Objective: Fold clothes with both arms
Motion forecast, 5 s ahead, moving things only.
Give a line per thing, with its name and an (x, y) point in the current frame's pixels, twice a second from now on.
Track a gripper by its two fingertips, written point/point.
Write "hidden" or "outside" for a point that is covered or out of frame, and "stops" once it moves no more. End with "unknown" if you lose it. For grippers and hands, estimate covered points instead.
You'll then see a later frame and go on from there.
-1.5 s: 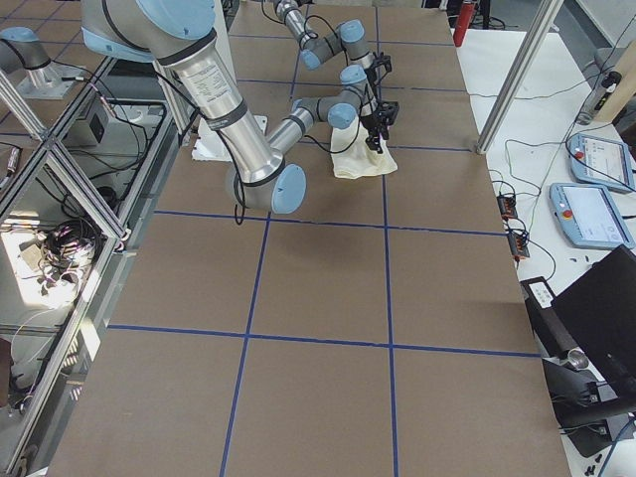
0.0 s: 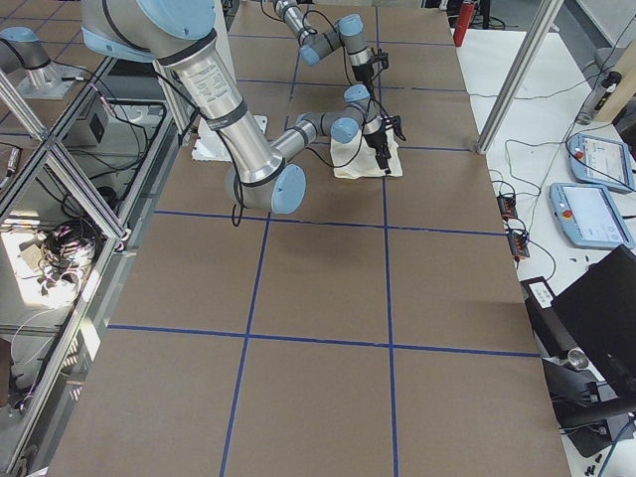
robot's left gripper: (373, 101)/(373, 111) (372, 102)/(372, 111) (356, 112)/(354, 119) (343, 120)/(341, 126) (340, 125)/(339, 128) (339, 124)/(339, 125) (337, 120)/(337, 120) (341, 108)/(338, 109) (342, 112)/(340, 114) stops
robot's right gripper: (389, 159)/(389, 173) (404, 161)/(403, 177) (408, 146)/(406, 163) stops

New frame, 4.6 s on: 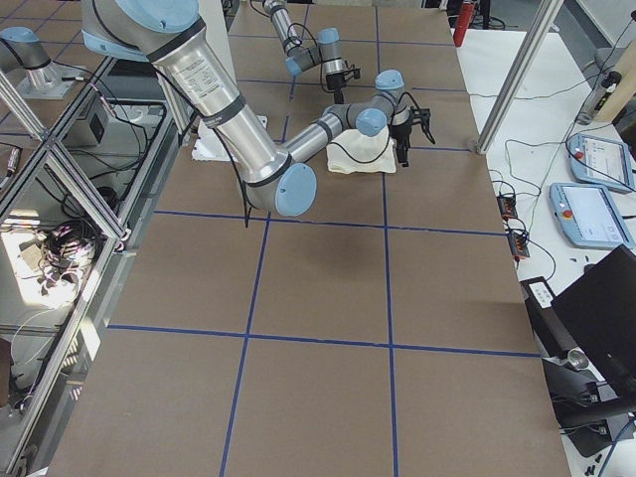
robot's left gripper: (343, 118)/(342, 120) (340, 115)/(339, 116) (340, 120)/(338, 122) (338, 123)/(337, 126) (340, 120)/(338, 122) (354, 100)/(352, 104) (367, 44)/(362, 54) outside/(367, 8) outside outside outside
robot's right gripper: (407, 149)/(406, 166) (407, 149)/(406, 166) (407, 149)/(406, 167) (407, 149)/(406, 166) (407, 149)/(406, 166) (411, 156)/(411, 175) (411, 178)/(419, 200) (394, 239)/(403, 268) (353, 280)/(359, 313) (339, 287)/(343, 320) (339, 286)/(343, 319)

